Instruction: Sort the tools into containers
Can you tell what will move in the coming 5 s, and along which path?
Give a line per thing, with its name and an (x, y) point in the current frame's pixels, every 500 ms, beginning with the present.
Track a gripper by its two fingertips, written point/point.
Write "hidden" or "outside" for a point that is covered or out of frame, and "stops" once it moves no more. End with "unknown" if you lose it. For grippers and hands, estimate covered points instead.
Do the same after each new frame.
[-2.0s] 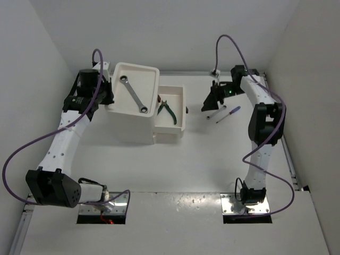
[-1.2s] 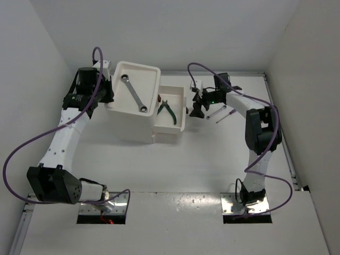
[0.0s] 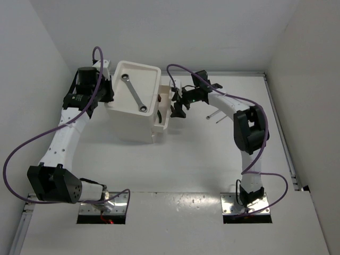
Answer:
white drawer holding pliers: (155, 108) (147, 107) (144, 107) hidden hidden hidden hidden hidden hidden hidden hidden
robot's left gripper: (112, 93)/(115, 94) (113, 93)/(115, 93) (113, 92)/(115, 93) (115, 97)/(122, 97) (109, 96)/(127, 97) (112, 94)/(127, 95) (113, 97)/(125, 97) (116, 97)/(119, 98) stops
robot's right gripper: (170, 116)/(171, 101) (158, 114)/(160, 100) (159, 112)/(163, 99) (194, 92)/(202, 83) (208, 96)/(222, 93) (209, 91)/(219, 91) (201, 95)/(211, 97) (174, 91)/(176, 98) (168, 91)/(167, 98) (165, 94)/(165, 101) (162, 96)/(162, 102)

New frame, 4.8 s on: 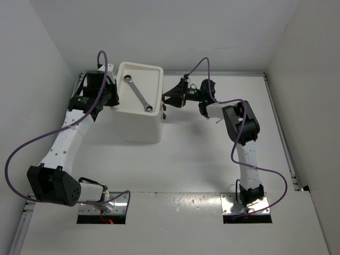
white top drawer: (146, 96) (146, 96) (154, 97) (159, 97) stops
blue-handled screwdriver: (229, 114) (229, 114) (229, 114) (229, 114) (229, 114) (229, 114) (229, 114) (229, 114) (229, 114) (229, 112) (229, 125)
small silver wrench: (216, 112) (216, 112) (216, 112) (216, 112) (216, 112) (216, 112) (216, 112) (216, 112) (216, 112) (212, 105) (208, 97)
robot's left gripper: (116, 97)/(118, 98) (116, 97)/(119, 98) (116, 97)/(118, 97) (116, 97)/(119, 97) (107, 79)/(125, 81) (86, 69)/(109, 68) (92, 79)/(114, 80) (94, 81)/(115, 81) (95, 82)/(115, 82) (96, 84)/(116, 83) (96, 85)/(116, 84)
robot's right gripper: (164, 95)/(163, 102) (163, 98)/(163, 99) (174, 98)/(174, 98) (185, 95)/(184, 102) (207, 84)/(206, 91) (229, 100)/(239, 102) (240, 104)/(245, 96) (237, 112)/(237, 102) (232, 114)/(232, 106) (232, 114)/(232, 111) (232, 129)/(232, 129)

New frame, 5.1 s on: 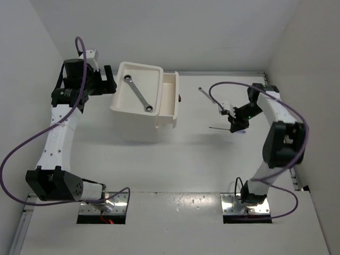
white top drawer: (161, 97) (161, 97) (161, 97) (161, 97) (161, 97) (161, 98) (161, 99) (161, 99) (158, 98) (150, 98) (147, 98)
blue-handled screwdriver: (228, 130) (196, 87) (173, 79) (166, 88) (162, 98) (162, 99) (162, 99) (161, 100) (161, 100) hidden hidden
robot's left gripper: (96, 85)/(116, 85) (96, 87)/(116, 86) (95, 88)/(115, 86) (95, 88)/(115, 86) (95, 88)/(115, 86) (102, 87)/(115, 87) (112, 94)/(119, 94) (115, 94)/(117, 94) (116, 94)/(118, 94) (116, 94)/(118, 94) (115, 94)/(125, 96)
robot's right gripper: (231, 131)/(231, 130) (196, 90)/(196, 89) (172, 79)/(172, 80) (168, 83)/(171, 86) (172, 76)/(177, 77) (190, 91)/(197, 86) (197, 108)/(199, 96) (189, 105)/(190, 93) (172, 111)/(172, 98) (160, 106)/(162, 94) (181, 100)/(186, 87)

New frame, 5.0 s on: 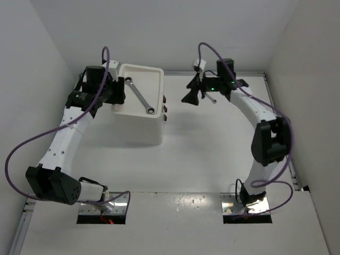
small silver wrench: (207, 95) (207, 95) (207, 95) (207, 95) (207, 95) (207, 95) (209, 98) (218, 108) (207, 92) (166, 71) (148, 85)
robot's left gripper: (115, 94)/(126, 96) (95, 72)/(118, 75) (90, 83)/(112, 84) (90, 85)/(112, 85) (91, 86)/(112, 86) (91, 86)/(112, 86) (90, 84)/(111, 85) (87, 88)/(109, 88) (90, 92)/(112, 92) stops
robot's right gripper: (182, 100)/(186, 87) (207, 85)/(215, 73) (212, 94)/(220, 88) (208, 96)/(216, 92) (202, 98)/(210, 94) (205, 97)/(210, 94) (209, 98)/(209, 97) (220, 108)/(220, 107) (209, 92)/(209, 92) (167, 72)/(168, 71) (149, 85)/(149, 85)

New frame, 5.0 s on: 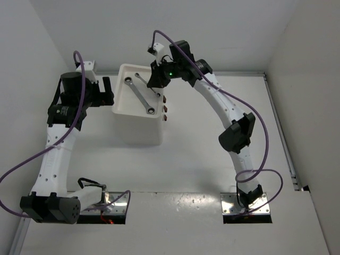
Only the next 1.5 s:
robot's left gripper: (92, 94)/(113, 94) (92, 97)/(113, 97) (92, 98)/(113, 98) (83, 97)/(106, 99)
robot's right gripper: (148, 85)/(149, 85) (146, 86)/(146, 85) (146, 85)/(157, 75) (231, 86)/(252, 78)

